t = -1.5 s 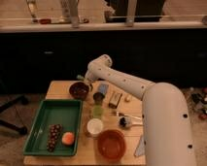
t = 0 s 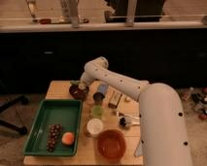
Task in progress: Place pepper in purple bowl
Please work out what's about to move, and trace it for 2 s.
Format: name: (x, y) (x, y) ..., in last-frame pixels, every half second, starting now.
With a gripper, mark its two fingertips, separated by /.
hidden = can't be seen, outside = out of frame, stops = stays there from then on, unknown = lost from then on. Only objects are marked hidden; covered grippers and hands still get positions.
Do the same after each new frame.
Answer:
green pepper: (77, 83) (77, 83) (77, 86) (78, 90) (79, 92)
robot gripper: (81, 88)/(81, 83) (80, 87)/(80, 82) (79, 89)/(79, 85) (78, 91)/(78, 88) (78, 92)/(78, 89)

